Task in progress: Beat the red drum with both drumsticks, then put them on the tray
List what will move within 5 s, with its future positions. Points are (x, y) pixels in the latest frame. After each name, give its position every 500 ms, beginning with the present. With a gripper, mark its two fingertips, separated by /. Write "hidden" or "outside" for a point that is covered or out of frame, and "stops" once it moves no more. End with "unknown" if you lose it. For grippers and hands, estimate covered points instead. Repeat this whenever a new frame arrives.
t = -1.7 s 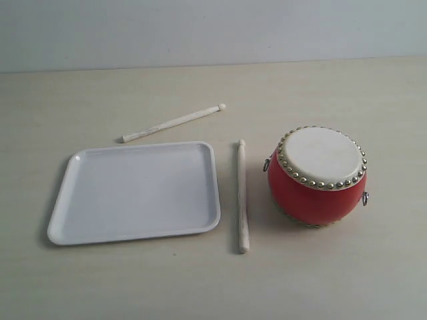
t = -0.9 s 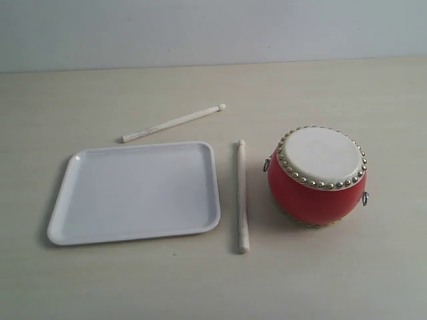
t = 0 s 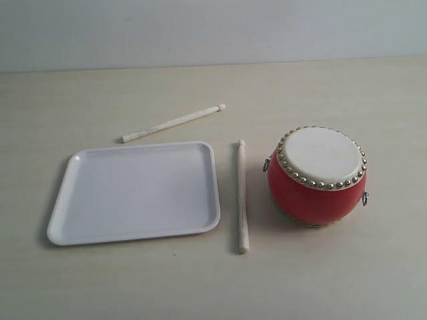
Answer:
white wooden drumstick: (173, 123) (173, 123) (173, 123) (173, 123) (171, 123) (171, 124) (171, 125) (171, 125) (159, 89) (123, 57) (62, 83)
robot's left gripper: outside (103, 103)/(103, 104) (132, 120)/(132, 121) (136, 128)/(136, 128) (150, 128)/(156, 140) (151, 128)/(156, 139) (151, 128)/(156, 139) (150, 131)/(155, 143) (152, 118)/(155, 124) (97, 70)/(104, 73) (19, 134)/(31, 135)

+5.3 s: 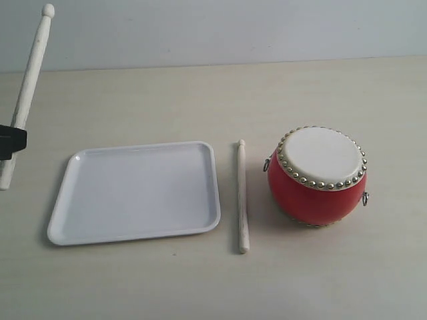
white wooden drumstick: (26, 98) (27, 95) (26, 93) (25, 90) (25, 89) (25, 89) (28, 89) (31, 89) (31, 88) (30, 87) (45, 93)
white wooden drumstick: (243, 197) (243, 197) (243, 197) (243, 197) (243, 197) (243, 197) (243, 197) (243, 197) (243, 197) (242, 188) (256, 139)
robot's left gripper: (15, 139)/(27, 141) (16, 136)/(29, 138) (16, 135)/(28, 136) (15, 133)/(27, 134) (16, 132)/(28, 133) (16, 131)/(29, 132) (23, 133)/(35, 134) (22, 131)/(34, 133) (21, 131)/(33, 132) (21, 130)/(33, 131) (34, 131)/(46, 134)
robot's right gripper: outside outside (379, 155)/(379, 155) (249, 203)/(249, 203) (231, 222)/(231, 222) (225, 239)/(232, 238) (225, 235)/(245, 233) (233, 229)/(252, 228) (234, 228)/(253, 228) (238, 233)/(251, 232) (244, 174)/(258, 173)

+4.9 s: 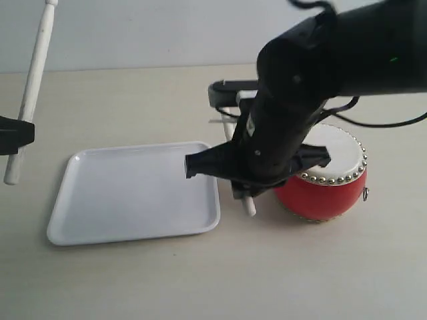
white wooden drumstick: (31, 89) (98, 107) (154, 139) (181, 137) (203, 149) (224, 161) (241, 136) (239, 101) (244, 162) (242, 182) (233, 127)
white wooden drumstick: (236, 155) (338, 75) (373, 128) (408, 141) (414, 155) (419, 169) (409, 186) (391, 200) (403, 131) (411, 126) (402, 205)
robot's left gripper: (24, 133)/(36, 134) (78, 138)/(87, 142) (124, 158)/(133, 164) (150, 157)/(159, 165) (151, 163)/(160, 171) (179, 181)/(187, 192) (199, 218)/(205, 229) (199, 138)/(207, 148) (206, 209)/(213, 220) (218, 210)/(225, 221) (192, 144)/(199, 153)
robot's right gripper: (235, 194)/(248, 193) (354, 138)/(371, 134) (392, 218)/(407, 211) (414, 227)/outside outside outside outside outside outside outside outside

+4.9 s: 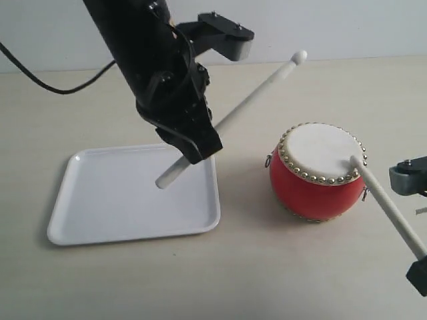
white wooden drumstick: (231, 119) (242, 145) (248, 109) (257, 101) (254, 209) (220, 109) (1, 193) hidden hidden hidden hidden
white wooden drumstick: (402, 226) (403, 150) (397, 198) (394, 177) (420, 40) (390, 137) (203, 109) (158, 120) (153, 130) (121, 164) (131, 173)
robot's left gripper: (197, 154)/(204, 163) (211, 202)/(218, 212) (220, 166)/(228, 175) (222, 147)/(230, 157) (225, 234)/(232, 244) (190, 157)/(198, 166) outside outside outside outside outside
robot's right gripper: outside (423, 201)/outside (426, 208)/outside (421, 257)/outside outside (402, 211)/(415, 207) (222, 140)/(230, 133) (201, 157)/(206, 149) (209, 146)/(210, 136) (179, 182)/(179, 172) (187, 186)/(187, 177)

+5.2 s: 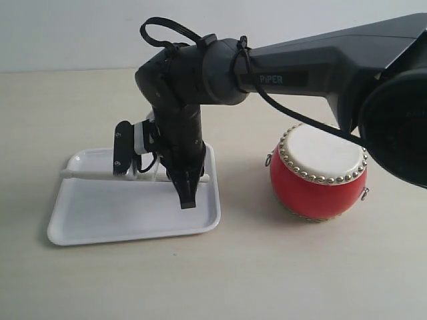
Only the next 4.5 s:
white wooden drumstick: hidden hidden hidden (5, 213) (5, 199) (5, 196) (5, 194) (36, 153) (112, 72) (125, 108)
white wooden drumstick: (135, 177) (135, 184) (135, 195) (134, 198) stops
robot's left gripper: outside outside outside (3, 218)/(15, 216) (9, 207)/(20, 203) (11, 210)/(23, 208) (12, 210)/(23, 208) (2, 208)/(35, 207) (2, 198)/(6, 199) outside
robot's right gripper: (188, 187)/(187, 177) (188, 187)/(187, 177) (189, 191)/(187, 174) (145, 128)/(161, 120) outside/(31, 115) outside outside outside (105, 74)/(113, 69) (126, 120)/(130, 110)

